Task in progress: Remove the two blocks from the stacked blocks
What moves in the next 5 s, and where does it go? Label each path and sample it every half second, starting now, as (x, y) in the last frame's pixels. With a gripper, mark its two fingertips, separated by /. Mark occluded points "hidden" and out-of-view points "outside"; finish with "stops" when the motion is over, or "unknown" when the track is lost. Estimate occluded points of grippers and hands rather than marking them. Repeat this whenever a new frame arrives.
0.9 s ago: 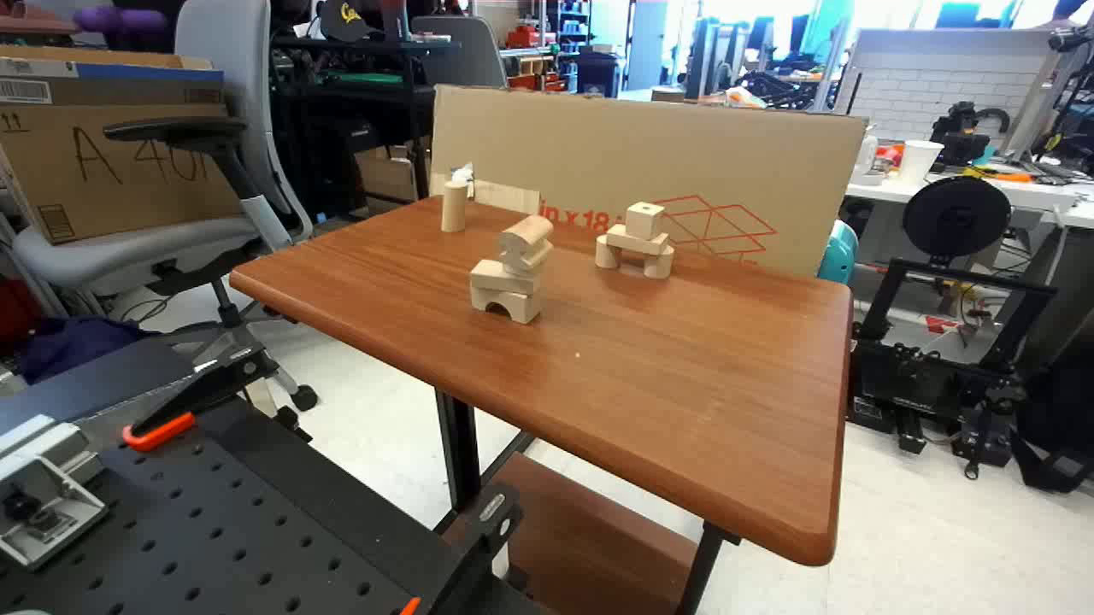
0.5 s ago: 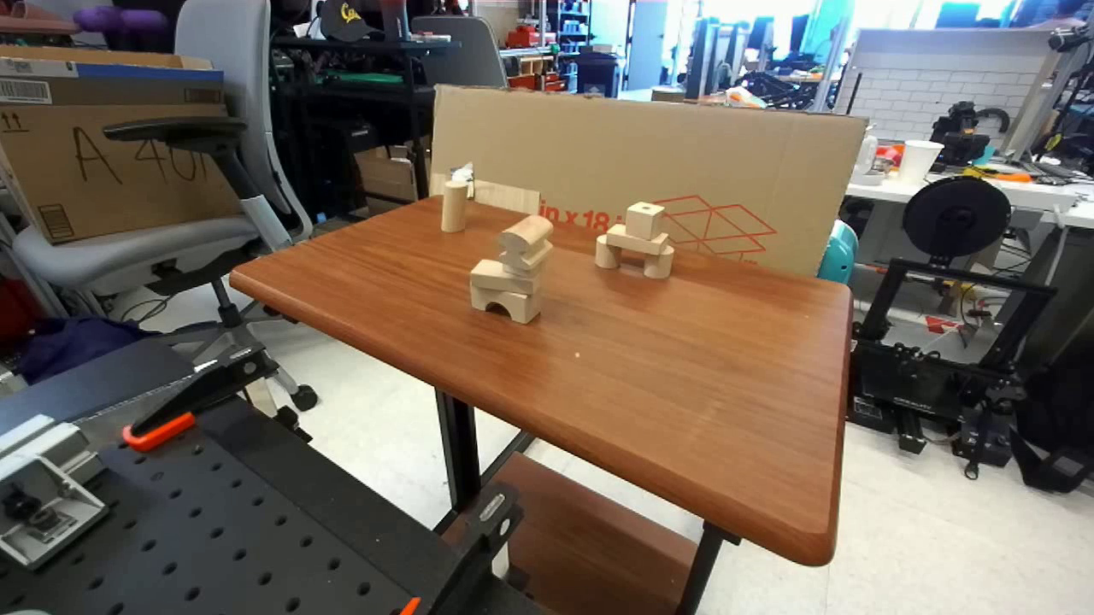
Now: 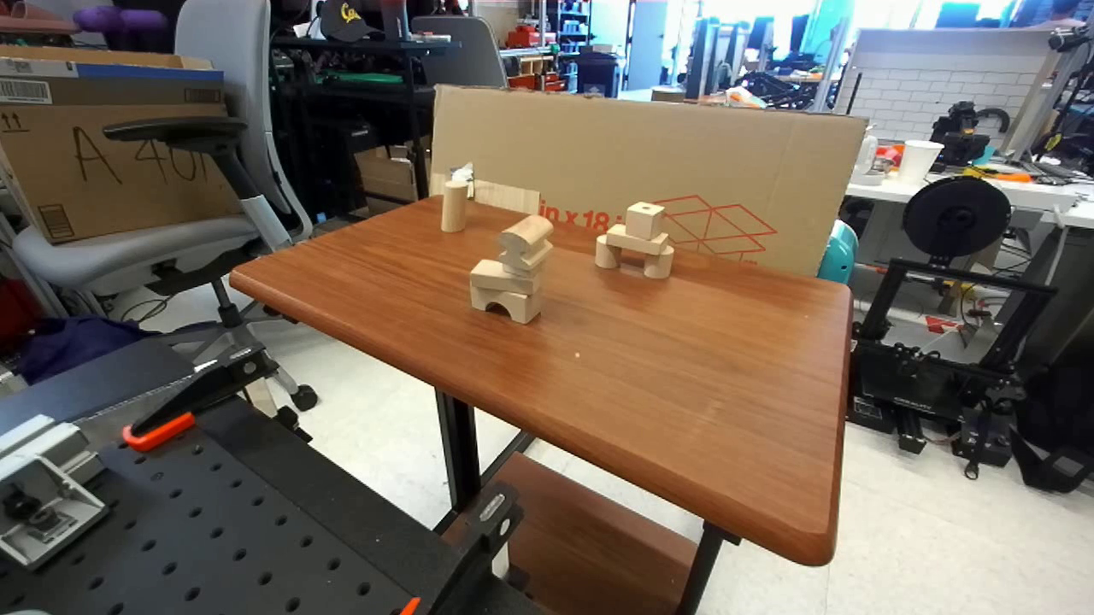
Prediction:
rounded wooden block: (527, 236) (527, 236) (527, 236) (527, 236) (527, 236) (527, 236) (527, 236) (523, 223) (519, 207) (541, 168) (597, 197)
flat wooden block: (527, 255) (527, 255) (527, 255) (527, 255) (527, 255) (527, 255) (527, 255) (523, 242) (519, 228) (543, 189) (598, 220)
black Robotiq gripper: outside outside outside (430, 101)/(549, 115) (454, 149)/(565, 166) (463, 187)/(562, 206) (472, 225)/(559, 246) (480, 229)/(547, 244) (488, 226)/(534, 236) (511, 189)/(555, 198) (565, 218)/(611, 230)

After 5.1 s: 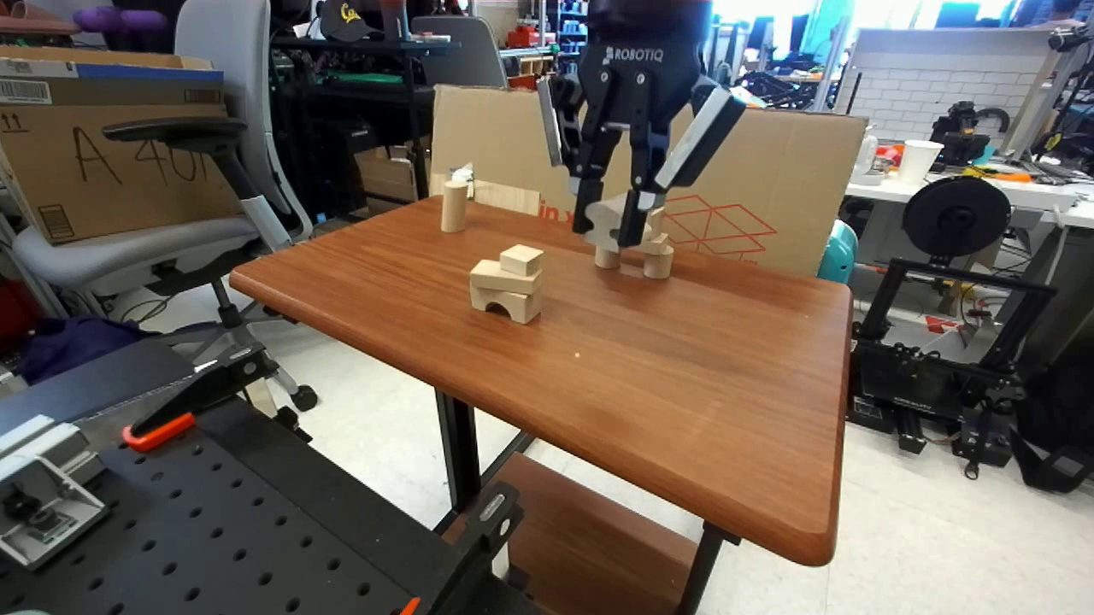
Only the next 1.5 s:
rounded wooden block: (614, 210) (621, 295) (626, 323) (628, 323)
flat wooden block: (614, 234) (620, 316) (624, 343) (626, 343)
black Robotiq gripper: (581, 231)/(627, 244) (589, 310)/(630, 326) (585, 299)/(650, 320) (574, 244)/(678, 270)

